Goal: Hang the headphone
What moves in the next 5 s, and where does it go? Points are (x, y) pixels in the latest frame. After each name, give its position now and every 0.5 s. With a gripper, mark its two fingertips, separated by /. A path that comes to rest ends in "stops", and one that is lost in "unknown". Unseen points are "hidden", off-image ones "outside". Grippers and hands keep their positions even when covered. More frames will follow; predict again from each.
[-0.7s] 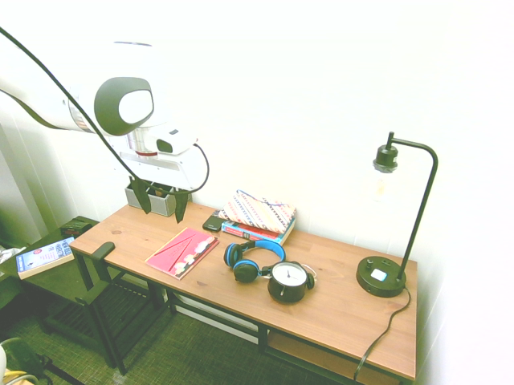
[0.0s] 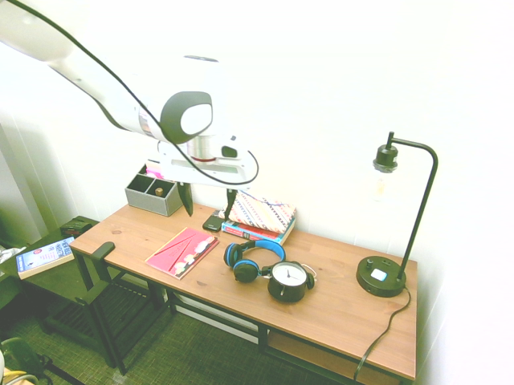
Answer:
blue and black headphones: (253, 261) (253, 261) (253, 261) (253, 261) (253, 261) (253, 261) (250, 257) (236, 238) (146, 220) (47, 213) (42, 239)
gripper: (221, 217)/(189, 212) (271, 241)/(239, 241) (283, 247)/(254, 248) (294, 248)/(266, 248) (298, 254)/(271, 252) (291, 256)/(275, 255) (284, 257)/(279, 256) (268, 242)/(268, 242) (185, 190)/(185, 190) (95, 209)/(94, 209) (82, 233)/(82, 233)

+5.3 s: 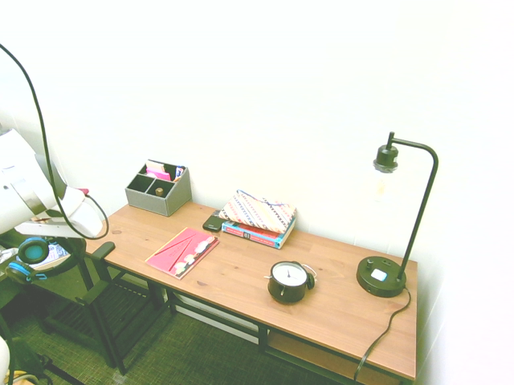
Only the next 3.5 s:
blue and black headphones: (41, 259) (52, 283) (63, 290) (68, 298) (70, 300) (82, 311) (88, 313) (94, 315)
gripper: (81, 257)/(81, 257) (89, 282)/(89, 282) (99, 289)/(98, 289) (104, 298)/(104, 298) (103, 292)/(101, 292) (102, 278)/(93, 276) (100, 258)/(78, 252) (144, 175)/(114, 168)

